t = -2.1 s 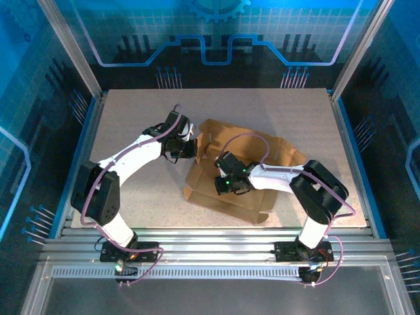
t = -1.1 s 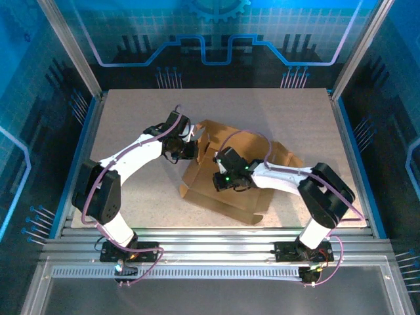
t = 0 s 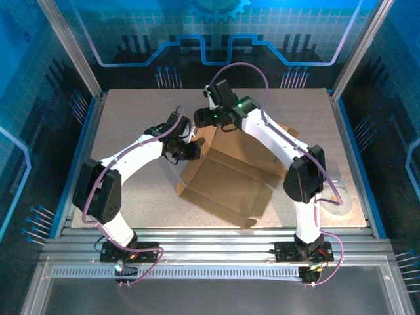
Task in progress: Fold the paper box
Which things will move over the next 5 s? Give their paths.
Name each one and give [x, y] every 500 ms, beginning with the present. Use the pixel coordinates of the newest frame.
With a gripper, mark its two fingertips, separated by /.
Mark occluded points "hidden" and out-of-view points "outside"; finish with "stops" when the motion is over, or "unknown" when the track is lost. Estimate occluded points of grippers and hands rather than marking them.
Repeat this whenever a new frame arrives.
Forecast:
brown cardboard box: [236, 167] [236, 167] [236, 167] [232, 170] [224, 176] [222, 179] [222, 178] [223, 176] [228, 165] [235, 159] [235, 158]
robot's left gripper: [196, 156]/[199, 156] [193, 153]/[198, 152] [195, 149]/[204, 147] [182, 143]/[191, 139] [180, 130]/[191, 129] [176, 126]/[188, 125] [183, 129]/[193, 127] [191, 131]/[194, 130] [193, 128]/[193, 128] [196, 114]/[196, 114] [191, 122]/[192, 122]
robot's right gripper: [199, 120]/[216, 117] [212, 126]/[227, 124] [227, 150]/[237, 151] [214, 168]/[222, 167] [203, 181]/[210, 178] [202, 181]/[210, 178] [203, 181]/[210, 178] [203, 181]/[210, 178] [204, 180]/[210, 177] [210, 193]/[210, 193] [208, 192]/[208, 192]

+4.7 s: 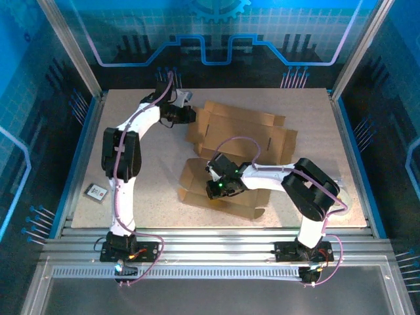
brown cardboard box: [236, 159] [234, 158] [233, 158] [232, 161] [231, 164] [231, 166] [233, 167] [235, 169] [237, 171] stops
robot's left gripper: [196, 119]/[196, 119] [189, 125]/[191, 125] [190, 133]/[192, 133] [191, 140]/[192, 140] [189, 147]/[191, 147] [191, 148]/[192, 148] [194, 149]/[195, 149] [198, 149]/[199, 149] [201, 149]/[203, 149] stops
robot's right gripper: [210, 194]/[210, 194] [207, 192]/[208, 192] [206, 192]/[207, 192] [205, 192]/[206, 192] [204, 191]/[205, 191] [205, 188]/[205, 188] [203, 164]/[204, 163] [214, 123]/[219, 121] [221, 113]/[227, 112] [214, 118]/[221, 117] [215, 128]/[222, 127]

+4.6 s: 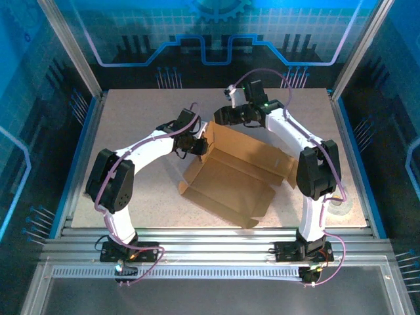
brown cardboard box: [239, 173] [239, 174] [239, 175] [240, 176] [236, 178] [233, 181] [230, 183] stops
robot's left gripper: [203, 149]/[205, 149] [204, 148]/[207, 149] [205, 149]/[208, 150] [206, 150]/[208, 150] [205, 150]/[208, 151] [205, 150]/[208, 151] [202, 146]/[207, 147] [185, 142]/[190, 142] [194, 146]/[201, 147] [203, 146]/[211, 148] [209, 143]/[216, 146]
robot's right gripper: [214, 119]/[221, 118] [215, 128]/[222, 127] [215, 127]/[222, 126] [212, 124]/[220, 123] [211, 125]/[220, 125] [210, 126]/[219, 125] [209, 128]/[217, 126] stops

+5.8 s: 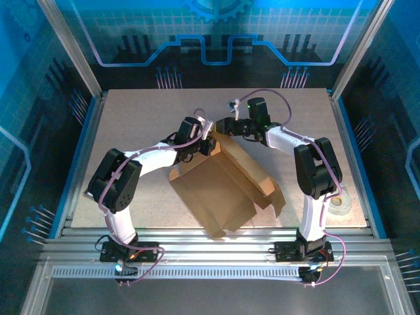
brown cardboard box: [226, 184] [227, 182] [228, 167] [227, 163] stops
robot's left gripper: [210, 140]/[214, 142] [209, 139]/[212, 140] [192, 139]/[195, 140] [181, 147]/[189, 147] [187, 159]/[208, 160] [207, 171]/[226, 171] [209, 178]/[229, 178] stops
robot's right gripper: [213, 128]/[218, 128] [215, 127]/[222, 127] [230, 121]/[240, 122] [245, 134]/[258, 135] [255, 146]/[268, 148] [249, 155]/[266, 159] [248, 149]/[264, 154] [250, 150]/[266, 155] [252, 148]/[268, 155] [249, 145]/[264, 150] [241, 145]/[255, 149]

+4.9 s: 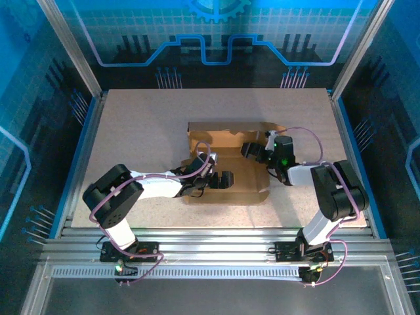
robot's right gripper: [243, 146]/[257, 150] [238, 147]/[253, 151] [248, 146]/[265, 148] [270, 119]/[290, 123] [268, 128]/[286, 129] [270, 129]/[277, 128] [272, 133]/[273, 133] [267, 137]/[268, 137] [263, 135]/[263, 134] [268, 131]/[268, 130] [265, 129]/[265, 129]

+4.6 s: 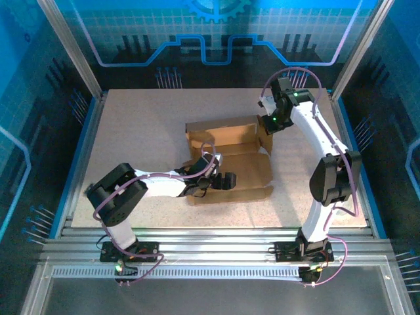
brown cardboard box: [229, 161] [229, 161] [226, 165] [221, 169] [215, 172] [209, 174] stops
robot's left gripper: [215, 179]/[233, 180] [216, 179]/[234, 181] [216, 181]/[232, 182] [216, 157]/[232, 158] [191, 129]/[208, 127] [195, 125]/[211, 122] [204, 122]/[219, 118] [206, 127]/[220, 123] stops
robot's right gripper: [268, 129]/[269, 129] [263, 131]/[263, 131] [259, 138]/[259, 138] [247, 136]/[247, 136] [231, 134]/[231, 134] [227, 135]/[227, 135] [225, 136]/[226, 136] [225, 136]/[226, 135] [227, 139]/[230, 138] [234, 136]/[245, 130] [236, 139]/[241, 137]

